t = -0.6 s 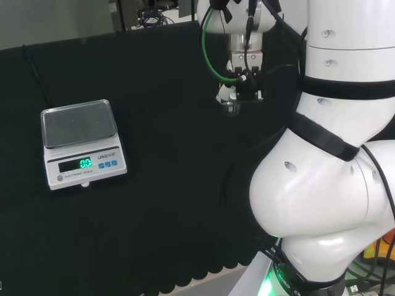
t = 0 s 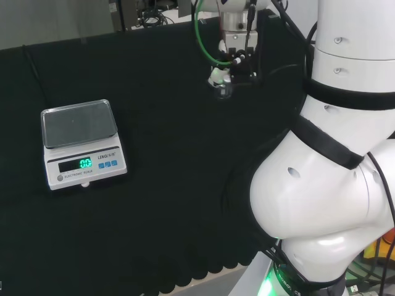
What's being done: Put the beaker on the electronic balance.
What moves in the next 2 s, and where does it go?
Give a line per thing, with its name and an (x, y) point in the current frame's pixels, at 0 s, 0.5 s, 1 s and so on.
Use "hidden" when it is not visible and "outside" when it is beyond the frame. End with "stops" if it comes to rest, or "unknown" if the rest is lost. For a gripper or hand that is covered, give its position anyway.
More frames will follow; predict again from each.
clear glass beaker: (223, 84) (177, 80) (111, 89) (90, 107) (85, 116)
robot's hand: (218, 78) (172, 73) (101, 80) (81, 102) (75, 113)

